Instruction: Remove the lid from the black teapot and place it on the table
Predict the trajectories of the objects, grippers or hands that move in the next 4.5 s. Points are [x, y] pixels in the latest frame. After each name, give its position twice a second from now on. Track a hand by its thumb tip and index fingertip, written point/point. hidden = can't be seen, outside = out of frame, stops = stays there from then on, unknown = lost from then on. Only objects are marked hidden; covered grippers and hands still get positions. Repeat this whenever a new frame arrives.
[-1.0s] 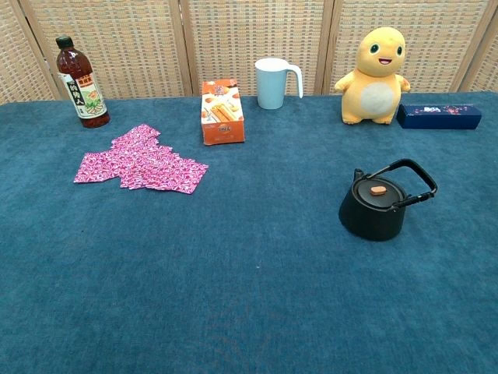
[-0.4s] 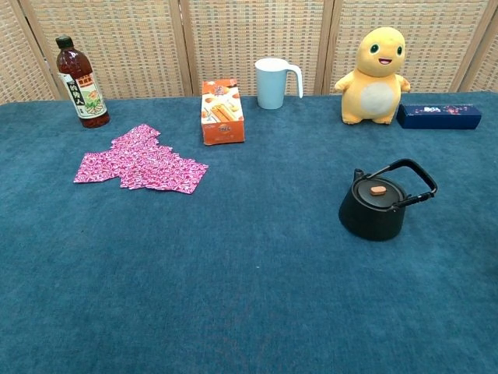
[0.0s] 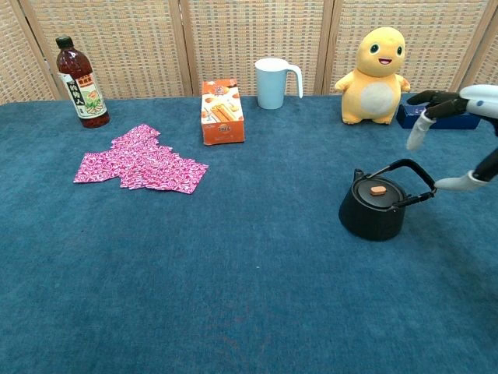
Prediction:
black teapot lid with orange knob: [379, 193] [379, 193] [379, 193] [379, 193] [379, 193] [379, 193] [339, 179] [307, 217] [301, 225] [301, 225]
five-fingered robot hand: [436, 185]/[411, 147] [382, 179]/[373, 164] [370, 188]/[363, 178] [373, 192]/[365, 183] [375, 194]/[369, 187] [378, 193]/[370, 187] [339, 178]/[331, 172] [307, 217]/[300, 211] [368, 201]/[319, 127] [439, 175]/[380, 93]

